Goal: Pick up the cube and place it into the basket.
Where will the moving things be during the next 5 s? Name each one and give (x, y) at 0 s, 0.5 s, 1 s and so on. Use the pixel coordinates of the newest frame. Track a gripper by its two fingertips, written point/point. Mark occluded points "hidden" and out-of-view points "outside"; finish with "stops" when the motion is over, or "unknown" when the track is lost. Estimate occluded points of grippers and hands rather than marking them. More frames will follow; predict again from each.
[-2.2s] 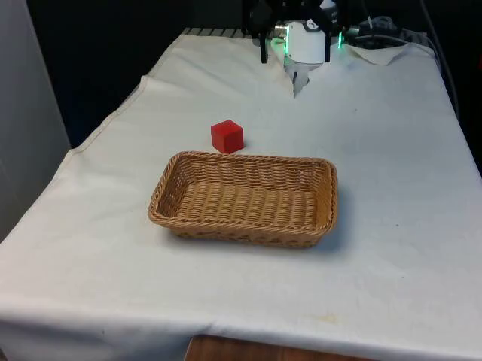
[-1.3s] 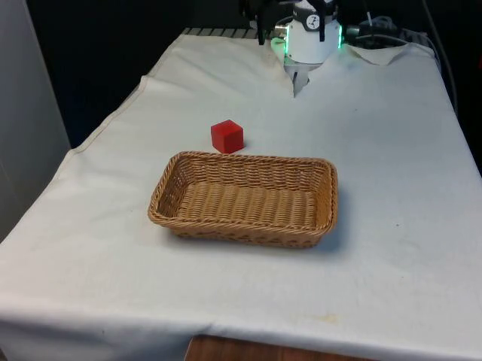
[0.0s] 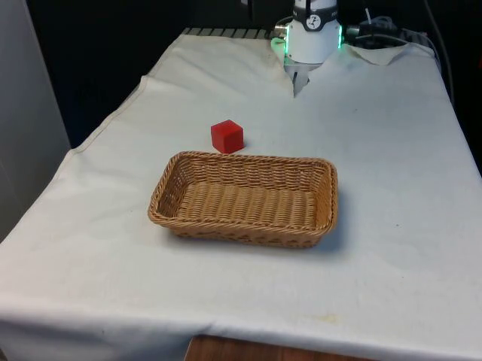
black two-finger gripper: (251, 20)/(308, 18) (250, 19)/(306, 18) (250, 18)/(305, 17) (251, 18)/(303, 20) (252, 20)/(302, 24) (252, 22)/(299, 28) (246, 25)/(291, 32) (233, 28)/(275, 36) (219, 32)/(258, 39) (214, 33)/(254, 41) (211, 36)/(250, 45)

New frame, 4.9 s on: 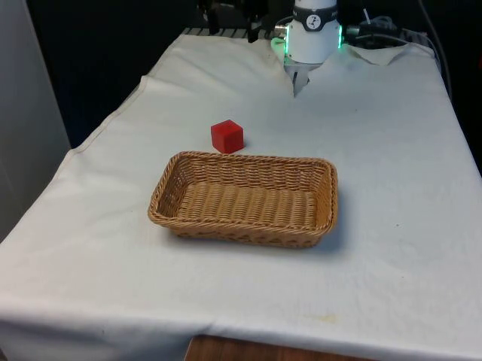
black two-finger gripper: (214, 34)/(252, 42) (204, 43)/(241, 54) (203, 50)/(240, 62) (204, 63)/(239, 76) (208, 75)/(243, 89) (212, 88)/(246, 102) (216, 102)/(248, 118) (218, 117)/(248, 135) (217, 132)/(246, 150) (217, 132)/(246, 150) (221, 138)/(240, 152)

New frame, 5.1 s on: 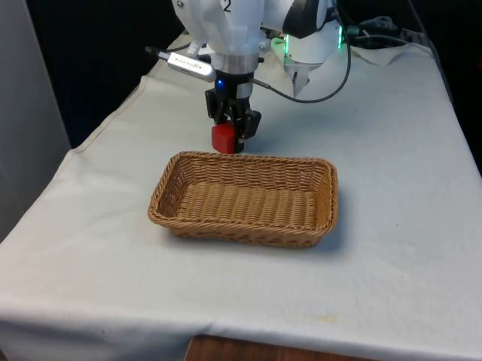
red cube: (227, 138) (226, 130) (226, 117) (225, 100) (224, 79) (221, 55) (221, 46) (221, 41) (222, 35) stops
black two-finger gripper: (221, 139)/(239, 152) (221, 131)/(239, 143) (220, 117)/(239, 129) (218, 100)/(239, 113) (216, 80)/(238, 92) (213, 57)/(237, 68) (212, 49)/(237, 59) (210, 44)/(237, 53) (209, 39)/(240, 47) stops

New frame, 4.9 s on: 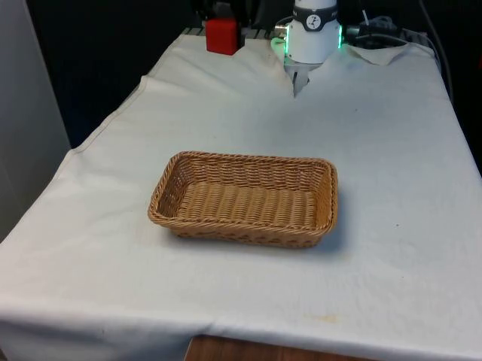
red cube: (224, 36) (226, 42) (225, 51) (226, 64) (226, 77) (225, 92) (224, 104) (226, 114) (229, 126) (231, 141) (231, 157)
black two-finger gripper: (209, 41)/(242, 47) (210, 47)/(244, 53) (209, 57)/(243, 62) (209, 70)/(244, 76) (209, 84)/(244, 89) (208, 99)/(244, 103) (207, 112)/(244, 116) (209, 123)/(246, 126) (211, 135)/(248, 138) (213, 150)/(250, 153) (214, 166)/(249, 170)

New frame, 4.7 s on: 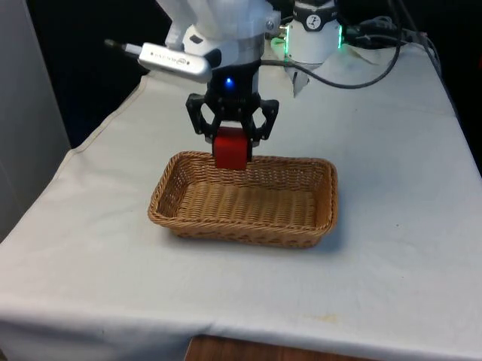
red cube: (231, 149) (231, 163) (232, 171) (233, 180) (233, 188) stops
black two-finger gripper: (214, 157)/(249, 161) (214, 171)/(249, 175) (211, 177)/(252, 182) (208, 184)/(255, 189) (206, 190)/(258, 196) (203, 174)/(257, 181) (200, 159)/(257, 165) (197, 141)/(255, 146) (193, 120)/(252, 125) (186, 102)/(248, 106) (183, 81)/(245, 83)

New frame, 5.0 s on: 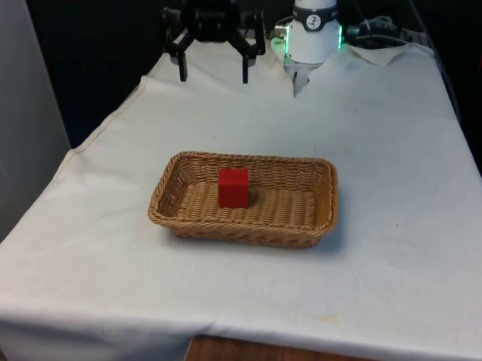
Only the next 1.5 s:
black two-finger gripper: (183, 81)/(245, 83) (189, 64)/(251, 63) (200, 53)/(262, 51) (211, 46)/(273, 43)

